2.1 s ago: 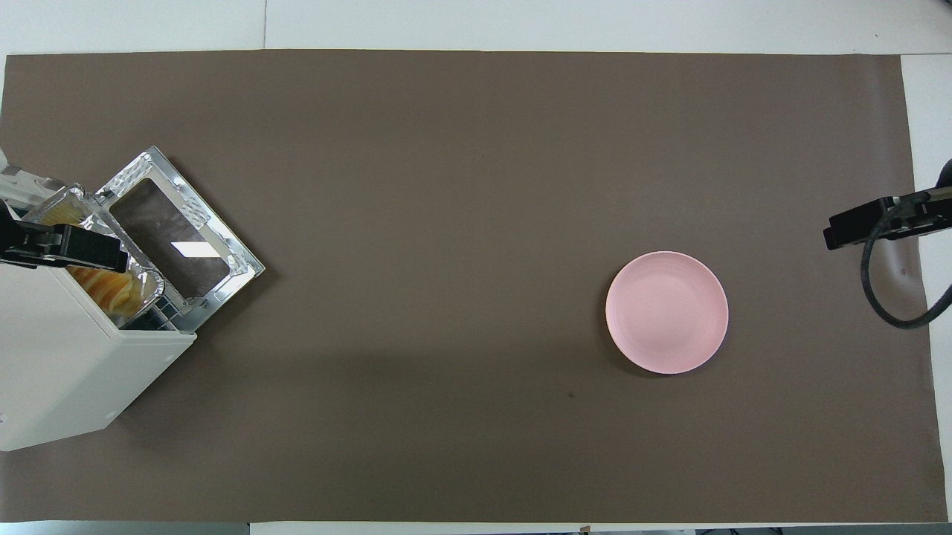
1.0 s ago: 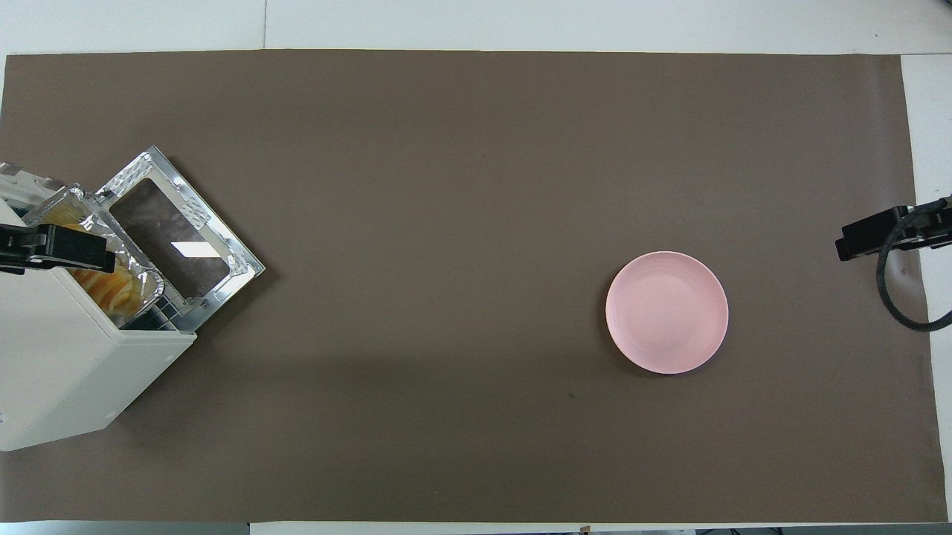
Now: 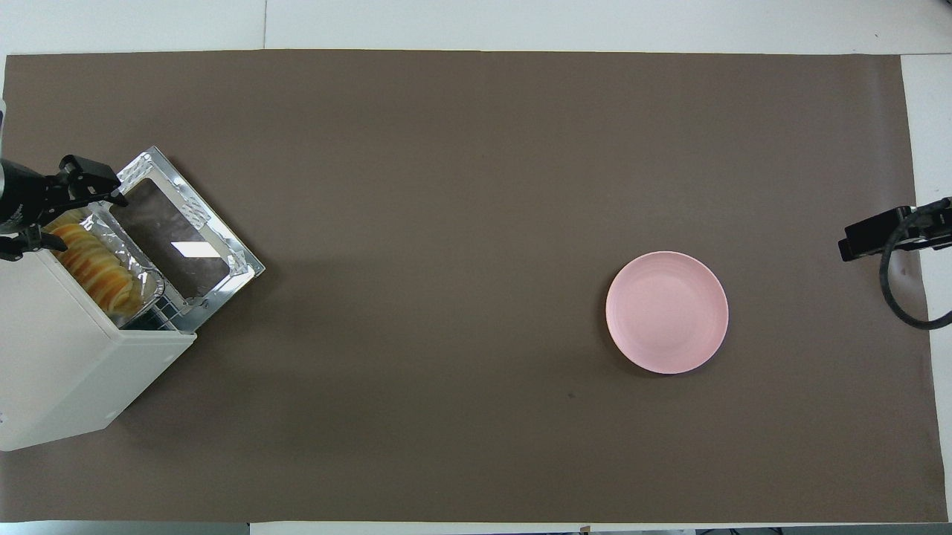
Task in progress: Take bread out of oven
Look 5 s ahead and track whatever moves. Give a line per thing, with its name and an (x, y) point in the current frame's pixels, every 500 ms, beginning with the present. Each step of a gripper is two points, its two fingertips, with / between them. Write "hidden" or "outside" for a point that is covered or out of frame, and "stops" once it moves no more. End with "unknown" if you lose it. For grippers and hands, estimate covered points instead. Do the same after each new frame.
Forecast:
foil tray: (94, 259) (94, 259) (94, 259) (95, 258) (103, 256) (127, 248) (197, 232) (312, 220) (435, 213) (456, 215) (467, 215)
golden bread loaf: (92, 267) (92, 267) (92, 267) (93, 267) (101, 261) (124, 250) (195, 227) (309, 215) (431, 213) (451, 215) (460, 215)
robot's left gripper: (122, 195)/(65, 237) (129, 190)/(78, 232) (151, 203)/(100, 243) (157, 213)/(115, 243) (140, 231)/(139, 232) (150, 217)/(149, 217) (271, 191)/(270, 191) (409, 193)/(408, 193) (484, 220)/(483, 220) (504, 218)/(503, 218) (512, 216)/(511, 216)

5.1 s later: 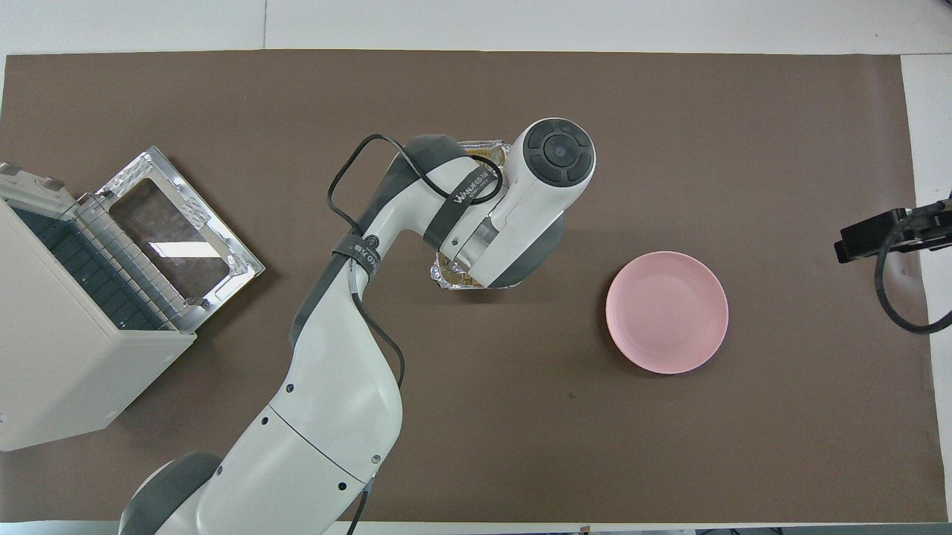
robot's left gripper: (513, 218)/(511, 218) (513, 221)/(511, 221) (524, 209)/(482, 210) (514, 180)/(454, 186) (340, 126)/(262, 140) (128, 188)/(42, 196) (59, 282)/outside (80, 261)/outside stops
robot's right gripper: (930, 240)/(844, 252) (930, 240)/(845, 252) (930, 240)/(844, 252) (896, 238)/(811, 251) (795, 242)/(715, 252) (647, 236)/(579, 239) (545, 248)/(486, 244) (538, 217)/(483, 211) (544, 207)/(491, 207) (539, 208)/(496, 210) (519, 213)/(505, 213)

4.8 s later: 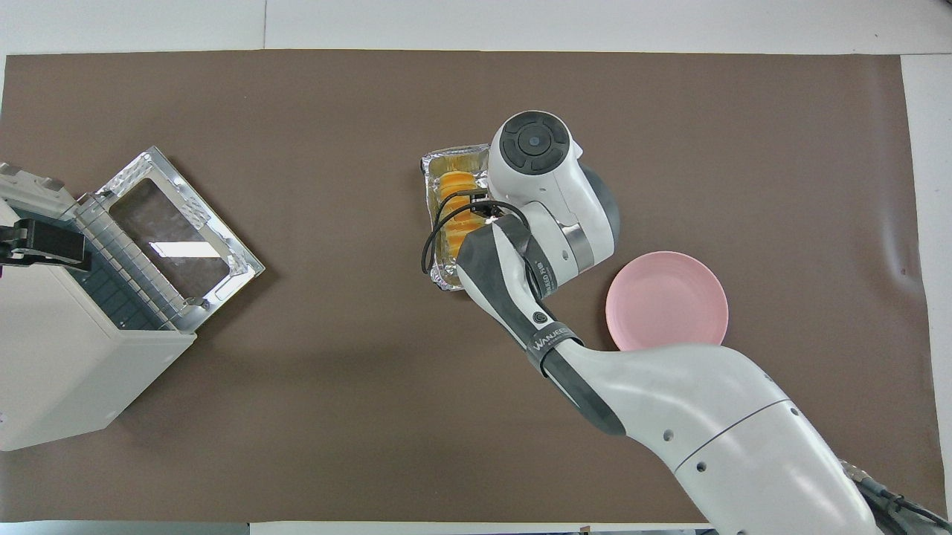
foil tray: (470, 217) (476, 214) (511, 175) (602, 143) (634, 143) (642, 144) stops
golden bread loaf: (463, 217) (470, 213) (504, 177) (591, 146) (622, 146) (629, 147) stops
robot's left gripper: (80, 260)/outside (83, 262)/outside (82, 258)/outside (81, 257)/outside (86, 251)/(2, 258) (91, 230)/(9, 237) (100, 231)/(18, 237) stops
robot's right gripper: (524, 213)/(502, 214) (512, 211)/(511, 211) (552, 179)/(551, 179) (639, 145)/(638, 145) (672, 142)/(671, 143) (677, 142)/(665, 144) (701, 136)/(652, 147) (666, 129)/(618, 141) (661, 126)/(616, 138) (649, 133)/(621, 141) (640, 139)/(634, 140)

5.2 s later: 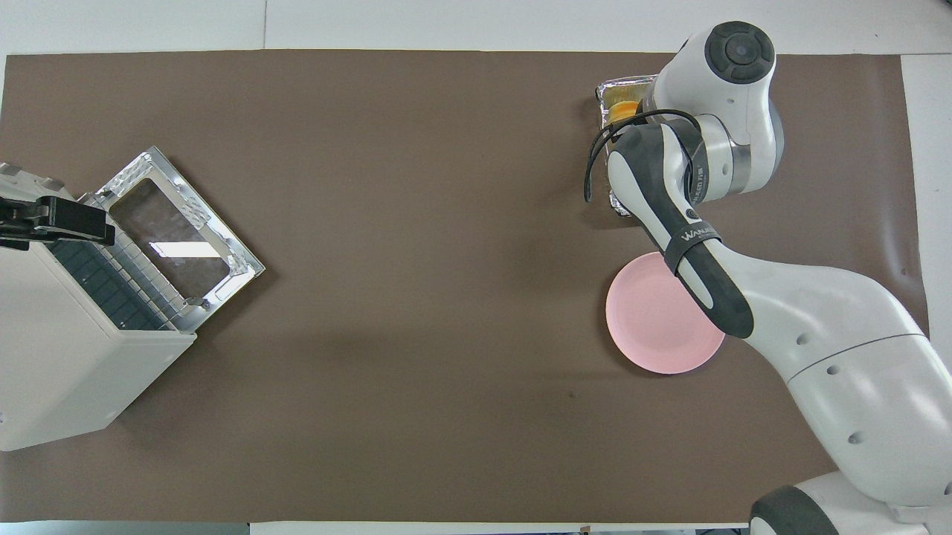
golden bread loaf: (632, 147) (664, 180) (709, 262) (691, 315) (663, 317) (652, 317) stops
robot's right gripper: (651, 143)/(647, 144) (695, 165)/(691, 167) (722, 264)/(718, 265) (693, 310)/(688, 311) (657, 308)/(653, 309) (666, 303)/(648, 307) (750, 259)/(689, 273) (817, 239)/(745, 254) (871, 247)/(793, 259) (889, 246)/(811, 254) (899, 239)/(819, 249)

